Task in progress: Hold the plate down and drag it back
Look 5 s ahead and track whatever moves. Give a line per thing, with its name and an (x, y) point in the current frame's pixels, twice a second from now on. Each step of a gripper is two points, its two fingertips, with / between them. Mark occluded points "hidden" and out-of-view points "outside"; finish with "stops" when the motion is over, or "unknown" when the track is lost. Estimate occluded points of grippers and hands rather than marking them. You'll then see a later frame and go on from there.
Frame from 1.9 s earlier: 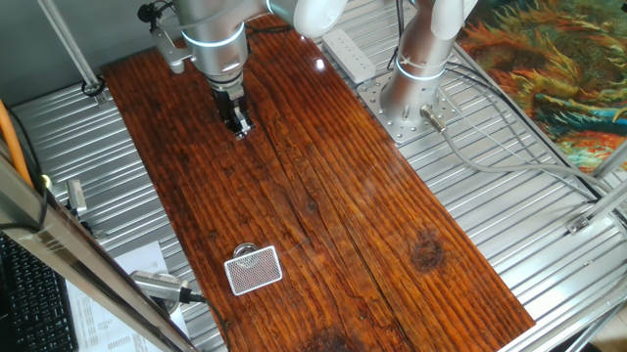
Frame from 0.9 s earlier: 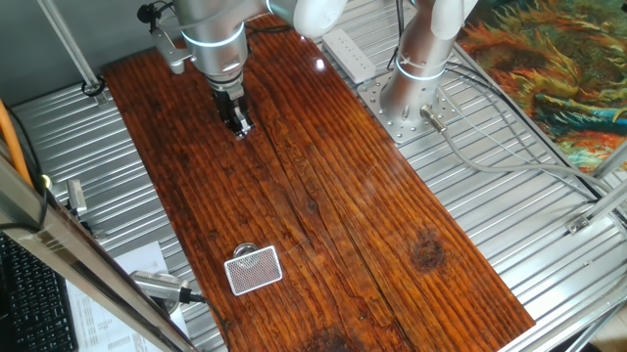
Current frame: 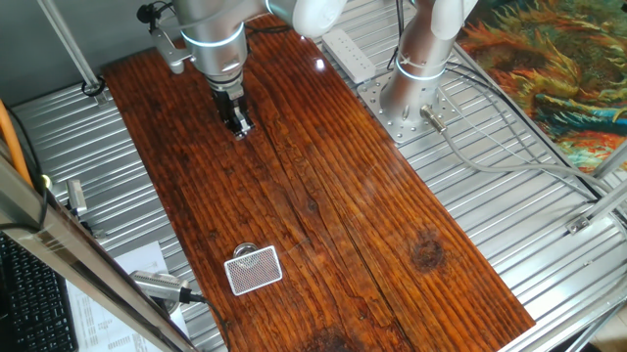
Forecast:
gripper: (237, 135)/(237, 135) (237, 135)/(237, 135) (238, 135)/(238, 135) (234, 140)/(234, 140) (229, 155)/(229, 155) (225, 174)/(225, 174) (226, 189)/(226, 189) (228, 203)/(228, 203) (228, 212)/(228, 212) stops

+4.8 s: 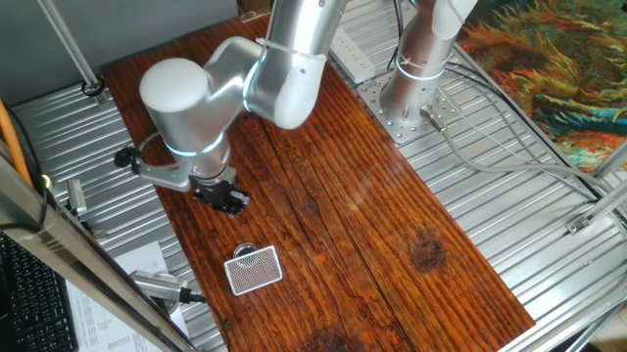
gripper: (229, 214)/(229, 214) (232, 214)/(225, 213) (239, 219)/(220, 221) (241, 228)/(216, 232) (249, 224)/(217, 233) (260, 233)/(228, 243) (259, 242)/(226, 250) (260, 244)/(228, 252) (259, 248)/(227, 255) stops

